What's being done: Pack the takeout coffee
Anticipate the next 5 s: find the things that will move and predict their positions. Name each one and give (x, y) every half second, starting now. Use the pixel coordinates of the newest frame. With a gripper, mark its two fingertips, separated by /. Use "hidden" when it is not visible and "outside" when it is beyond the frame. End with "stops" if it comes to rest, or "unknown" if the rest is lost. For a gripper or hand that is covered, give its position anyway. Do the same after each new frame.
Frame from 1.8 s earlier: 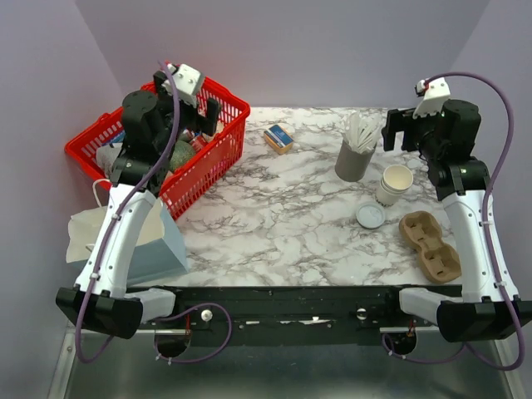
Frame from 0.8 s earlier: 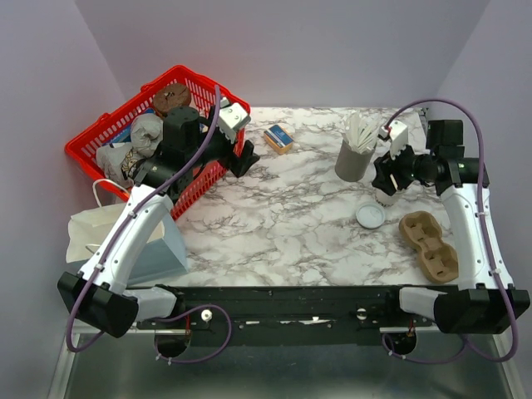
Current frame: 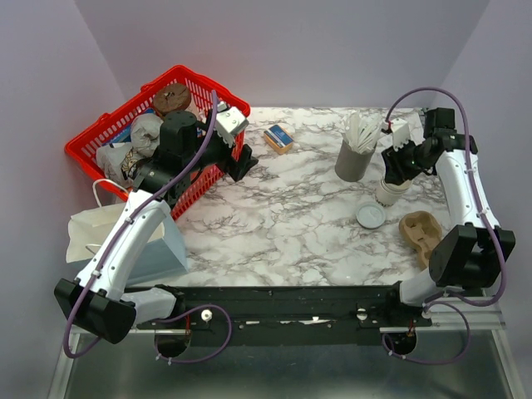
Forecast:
black paper coffee cup: (396, 182) (396, 182) (396, 183) (396, 183) (402, 179) (413, 171) (424, 164) (417, 168) (407, 175) (409, 180) (407, 183)
stack of white paper cups: (392, 187) (392, 187) (393, 188) (393, 188) (398, 186) (409, 177) (421, 169) (413, 175) (401, 183) (405, 186) (402, 189)
robot's left gripper: (238, 137)/(258, 160) (238, 137)/(259, 160) (238, 137)/(259, 160) (239, 136)/(259, 159) (241, 137)/(261, 159) (242, 138)/(262, 160) (243, 137)/(263, 159) (244, 140)/(263, 161) (246, 141)/(266, 162) (303, 155)/(322, 166) (359, 180)/(375, 181)
robot's right gripper: (386, 180)/(396, 173) (387, 186)/(394, 180) (389, 185)/(393, 182) (393, 185)/(393, 185) (400, 178)/(400, 178) (408, 172)/(408, 172) (417, 162)/(417, 162) (414, 164)/(414, 164) (406, 171)/(406, 171) (407, 176)/(407, 176) (404, 183)/(404, 183)

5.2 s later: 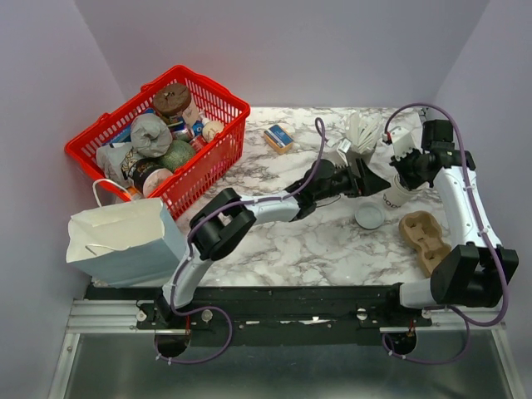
black paper coffee cup: (406, 184) (405, 183) (407, 185) (406, 190) (411, 172) (412, 163) (359, 179) (287, 205) (282, 213) (289, 215) (290, 213)
robot's left gripper: (371, 184)/(388, 182) (379, 188)/(397, 183) (380, 189)/(397, 182) (377, 189)/(395, 180) (378, 187)/(396, 180) (372, 183)/(388, 184) (281, 129)/(299, 152) (226, 155)/(251, 178) (205, 158)/(233, 174) (210, 160)/(237, 177) (223, 163)/(247, 181)
robot's right gripper: (403, 182)/(403, 182) (403, 181)/(403, 181) (403, 186)/(403, 186) (404, 186)/(404, 186) (411, 172)/(411, 172) (420, 165)/(420, 165) (351, 172)/(351, 172) (283, 207)/(283, 207) (288, 218)/(288, 218) (293, 223)/(290, 215) (335, 203)/(336, 189)

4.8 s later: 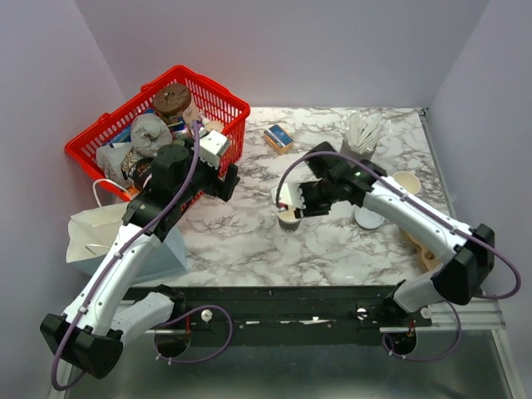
white plastic cup lid: (369, 215) (369, 215) (369, 215) (369, 215) (369, 215) (369, 215) (369, 215) (370, 215) (350, 207) (326, 198) (304, 192)
robot's left gripper: (213, 161)/(239, 177) (232, 162)/(254, 181) (235, 160)/(257, 178) (235, 160)/(257, 177) (235, 159)/(257, 176) (235, 159)/(257, 176) (235, 160)/(257, 177) (235, 159)/(257, 176) (236, 161)/(258, 178) (240, 167)/(259, 185) (245, 173)/(260, 198)
robot's right gripper: (307, 212)/(304, 199) (355, 221)/(356, 212) (368, 231)/(369, 223) (368, 227)/(370, 220) (369, 228)/(371, 221) (369, 228)/(370, 223) (370, 227)/(370, 224) (370, 226)/(370, 226) (368, 212)/(368, 212) (354, 192)/(354, 192) (307, 185)/(307, 185)

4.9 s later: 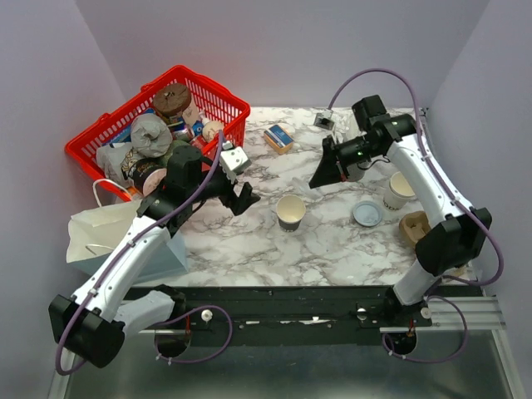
white plastic cup lid: (306, 190) (298, 202) (289, 214) (288, 216) (293, 215) (293, 210) (287, 199) (284, 193) (286, 196) (290, 200) (291, 201)
robot's left gripper: (245, 173)/(261, 197) (245, 174)/(260, 200) (241, 174)/(257, 200) (237, 175)/(255, 199) (236, 176)/(254, 201) (236, 176)/(254, 201) (236, 179)/(253, 204) (248, 182)/(262, 208) (267, 184)/(278, 211) (275, 177)/(288, 202) (278, 176)/(291, 200)
robot's right gripper: (310, 185)/(310, 185) (296, 179)/(296, 178) (308, 220)/(304, 206) (304, 226)/(297, 213) (301, 225)/(296, 217) (299, 222)/(299, 222) (285, 190)/(285, 190) (284, 197)/(284, 197) (291, 188)/(291, 188) (293, 193)/(293, 193) (296, 193)/(296, 194)

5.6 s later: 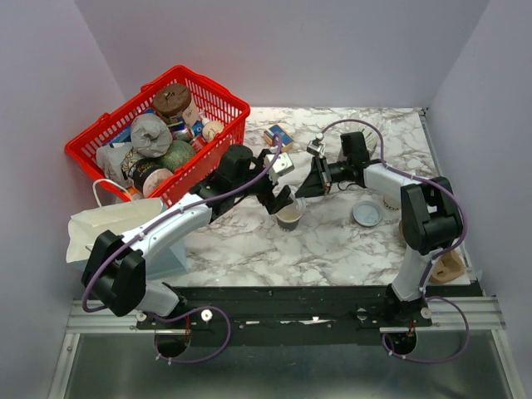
robot's left gripper: (281, 176)/(293, 201) (282, 179)/(294, 203) (283, 180)/(296, 204) (285, 180)/(297, 203) (286, 181)/(299, 203) (286, 181)/(299, 204) (285, 184)/(298, 206) (280, 178)/(294, 200) (256, 174)/(275, 193) (255, 187)/(274, 205) (252, 187)/(272, 203)

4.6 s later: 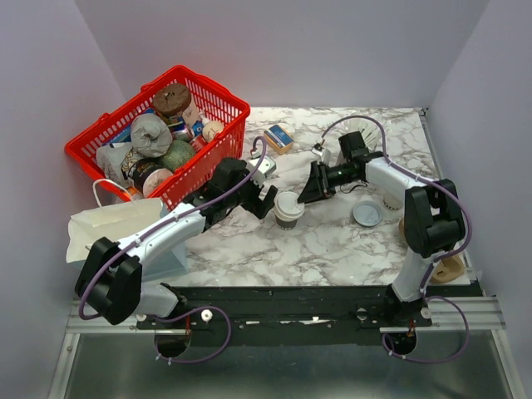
robot's left gripper: (255, 187)/(274, 205) (250, 187)/(270, 202) (242, 190)/(264, 204) (243, 193)/(264, 207) (246, 197)/(266, 210) (241, 197)/(262, 210) (254, 180)/(274, 192) (257, 182)/(277, 194) (258, 185)/(278, 195) (257, 187)/(277, 196) (254, 189)/(273, 197)
robot's right gripper: (298, 201)/(302, 202) (296, 202)/(300, 203) (294, 201)/(301, 201) (292, 201)/(300, 200) (290, 200)/(298, 198) (288, 194)/(297, 191) (298, 192)/(307, 187) (309, 213)/(314, 203) (304, 217)/(306, 210) (297, 213)/(299, 207) (293, 210)/(295, 203)

